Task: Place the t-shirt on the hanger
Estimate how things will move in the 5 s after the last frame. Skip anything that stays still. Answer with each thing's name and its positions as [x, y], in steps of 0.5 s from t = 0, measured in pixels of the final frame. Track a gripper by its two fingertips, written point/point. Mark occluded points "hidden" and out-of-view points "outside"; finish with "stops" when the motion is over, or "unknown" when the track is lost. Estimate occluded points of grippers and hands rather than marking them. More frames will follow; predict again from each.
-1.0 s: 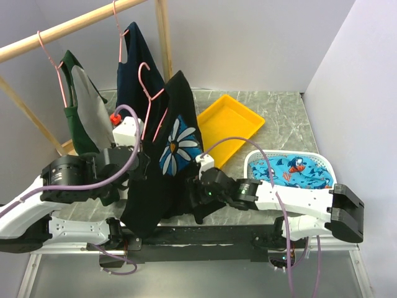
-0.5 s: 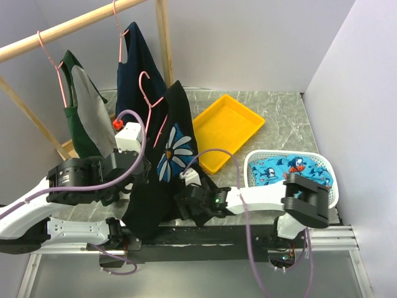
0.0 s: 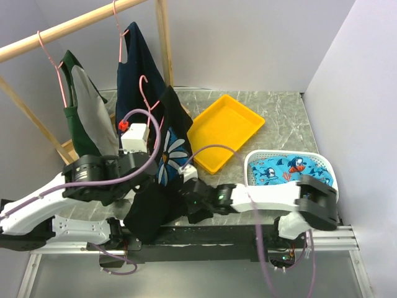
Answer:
black t-shirt with daisy print: [163, 175] [163, 134] [160, 115] [150, 107] [135, 109] [132, 108] [144, 100] [151, 96] stops
pink hanger of the black t-shirt: [153, 119] [135, 80] [141, 62] [132, 52] [110, 59] [116, 56] [127, 44] [133, 41] [134, 42] stops
navy t-shirt: [138, 96] [138, 96] [138, 96] [136, 95] [118, 98] [110, 101] [113, 102] stops
pink hanger of the navy t-shirt: [123, 40] [123, 40] [123, 40] [121, 41] [99, 49] [92, 53] stops
robot's left gripper: [151, 166]/[152, 166] [145, 130]/[146, 130] [151, 108]/[152, 108] [140, 95]/[140, 95] [116, 102]/[117, 102] [125, 100]/[125, 100] [140, 83]/[141, 83] [140, 83]/[140, 83] [135, 82]/[141, 81] [123, 88]/[143, 82] [118, 92]/[143, 86]
robot's right gripper: [185, 202]/[185, 202] [177, 148]/[178, 148] [173, 123]/[174, 123] [161, 120]/[162, 120] [144, 122]/[145, 122] [144, 126]/[145, 126] [155, 117]/[156, 117] [160, 114]/[161, 114] [153, 102]/[154, 102] [151, 105]/[161, 105] [159, 100]/[177, 101]

